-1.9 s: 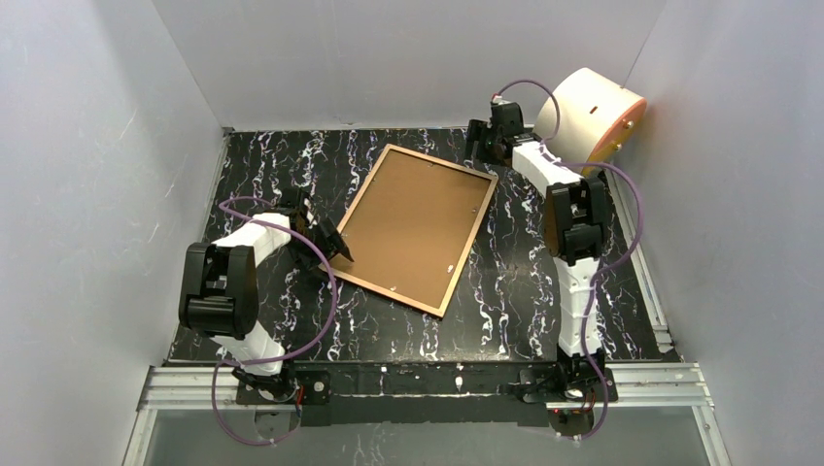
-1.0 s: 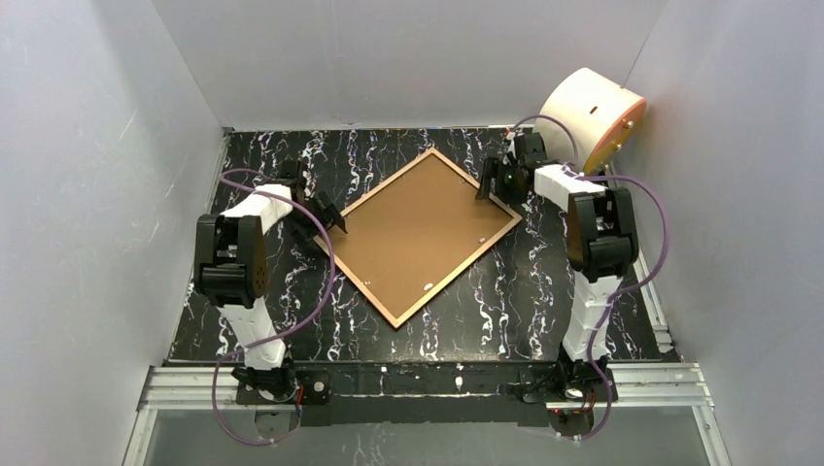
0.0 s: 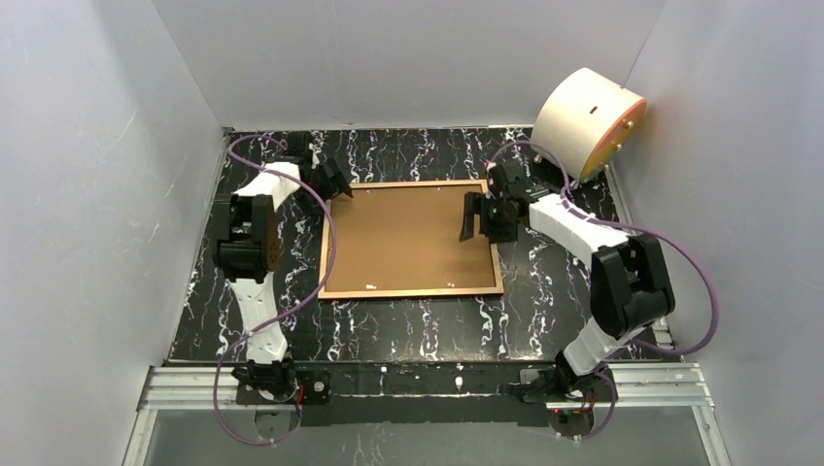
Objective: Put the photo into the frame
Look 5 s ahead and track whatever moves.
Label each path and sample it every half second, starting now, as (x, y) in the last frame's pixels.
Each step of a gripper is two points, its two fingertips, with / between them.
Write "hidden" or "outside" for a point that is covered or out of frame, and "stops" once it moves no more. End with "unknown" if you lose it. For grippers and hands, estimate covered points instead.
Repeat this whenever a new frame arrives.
robot's left gripper: (327, 213)/(352, 196) (312, 237)/(341, 221) (315, 273)/(334, 263) (318, 278)/(332, 270) stops
robot's right gripper: (462, 239)/(489, 242) (413, 238)/(429, 238) (377, 271)/(390, 269) (364, 280)/(375, 278) (363, 287)/(373, 284) (362, 290)/(371, 286) (362, 292)/(371, 288) (362, 294)/(370, 289) (353, 259)/(367, 252) (418, 253)/(437, 252) (430, 270)/(447, 271)

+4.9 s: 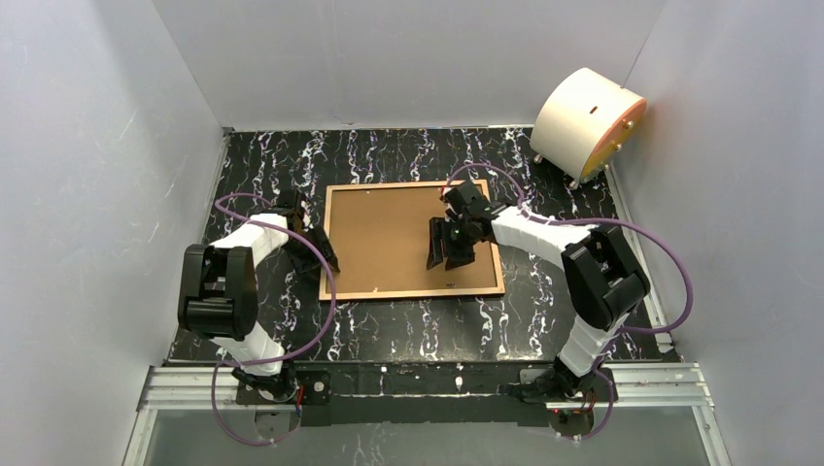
robot's right gripper: (429, 266)/(446, 267) (433, 281)/(449, 282) (435, 285)/(451, 286) (430, 276)/(447, 276) (437, 230)/(457, 231) (455, 231)/(474, 231) (458, 227)/(476, 227) (466, 224)/(482, 225) (469, 224)/(484, 224) (468, 222)/(484, 223) (468, 200)/(487, 202)

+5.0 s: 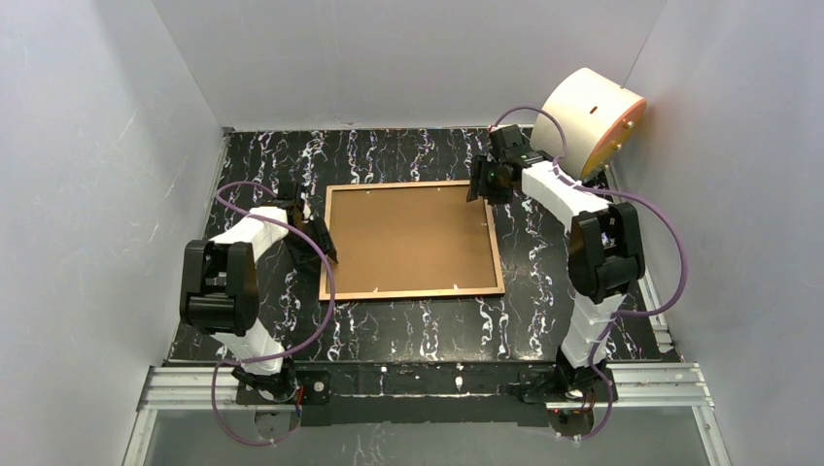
robot's left gripper: (318, 270)/(336, 261) (317, 270)/(335, 261) (323, 261)/(339, 252) (322, 257)/(339, 248) (330, 220)/(344, 212) (338, 192)/(357, 182) (308, 211)/(337, 196) (315, 263)/(342, 243) (327, 265)/(351, 244) (338, 257)/(358, 237) (345, 250)/(361, 233)
robot's right gripper: (469, 199)/(489, 202) (480, 215)/(504, 219) (473, 231)/(494, 235) (475, 240)/(495, 246) (471, 257)/(490, 265) (454, 267)/(478, 275) (464, 204)/(492, 210) (474, 195)/(501, 202) (460, 204)/(484, 211) (459, 220)/(481, 228) (463, 245)/(482, 251)

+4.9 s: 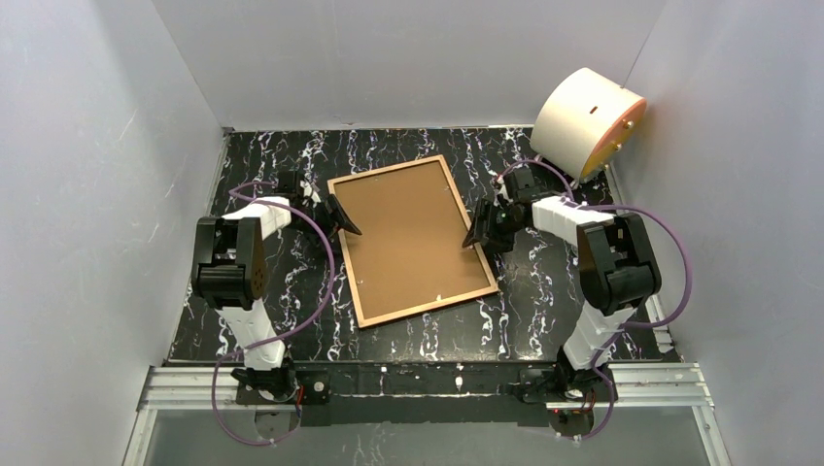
robot's left gripper: (344, 250)/(361, 233) (341, 250)/(358, 237) (338, 253)/(350, 244) (333, 251)/(343, 245) (334, 251)/(344, 244) (339, 255)/(346, 250) (342, 253)/(347, 250) (344, 254)/(348, 251) (344, 254)/(348, 251) (345, 254)/(348, 251) (349, 265)/(351, 263)
robot's right gripper: (463, 244)/(482, 251) (456, 208)/(477, 215) (465, 228)/(484, 233) (472, 241)/(484, 243) (456, 237)/(470, 239) (396, 262)/(397, 262) (367, 284)/(367, 284) (360, 284)/(360, 284) (358, 282)/(358, 282) (360, 277)/(365, 275) (365, 278)/(382, 280)

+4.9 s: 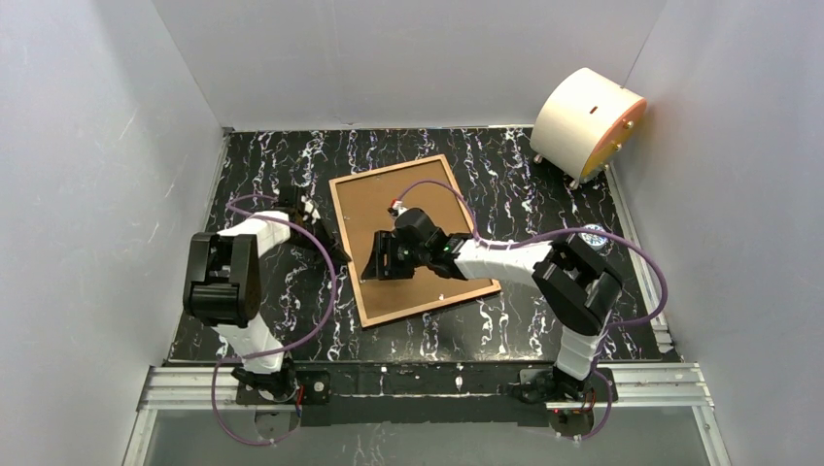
robot's left gripper: (348, 261)/(350, 259) (350, 275)/(352, 273) (350, 274)/(352, 273) (350, 274)/(352, 273) (349, 274)/(351, 273) (348, 270)/(349, 269) (347, 267)/(348, 267) (346, 266)/(347, 266) (343, 269)/(344, 269) (314, 271)/(322, 266) (307, 282)/(317, 275)
robot's right gripper: (363, 276)/(379, 276) (362, 278)/(379, 287) (355, 270)/(368, 281) (352, 272)/(364, 284) (351, 271)/(363, 283) (346, 266)/(362, 282) (344, 264)/(362, 282) (344, 263)/(360, 279) (357, 248)/(375, 261) (328, 236)/(349, 236) (340, 253)/(356, 248)

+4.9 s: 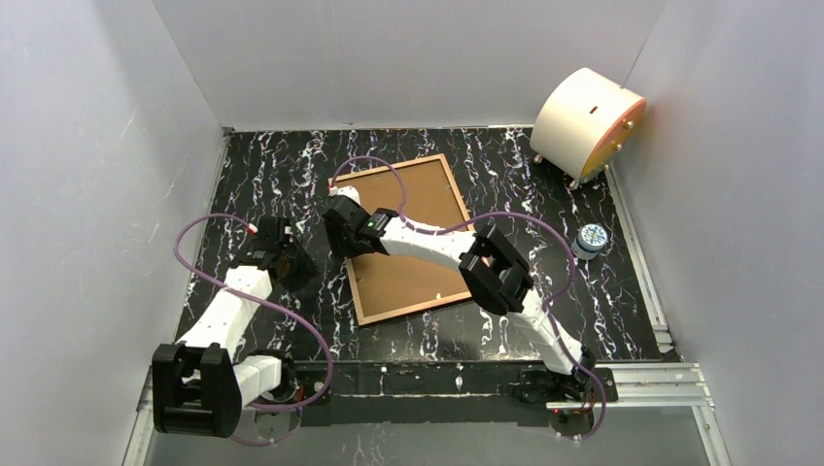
wooden picture frame: (407, 234) (407, 234) (403, 232) (393, 224) (388, 221) (385, 215) (373, 200) (368, 187) (374, 171) (387, 149) (383, 153)
robot's left gripper: (307, 281)/(317, 274) (308, 285)/(318, 277) (320, 284)/(334, 273) (334, 280)/(353, 265) (355, 269)/(360, 264) (351, 258)/(355, 253) (331, 219)/(336, 216) (325, 184)/(332, 181) (335, 174)/(342, 173) (347, 153)/(355, 155) (347, 149)/(354, 152)
robot's right gripper: (339, 253)/(357, 248) (340, 253)/(350, 249) (347, 249)/(347, 249) (337, 234)/(337, 234) (330, 224)/(330, 224) (335, 182)/(359, 182) (390, 156)/(416, 159) (405, 148)/(436, 153) (396, 141)/(422, 156) (380, 109)/(403, 130) (381, 117)/(404, 138)

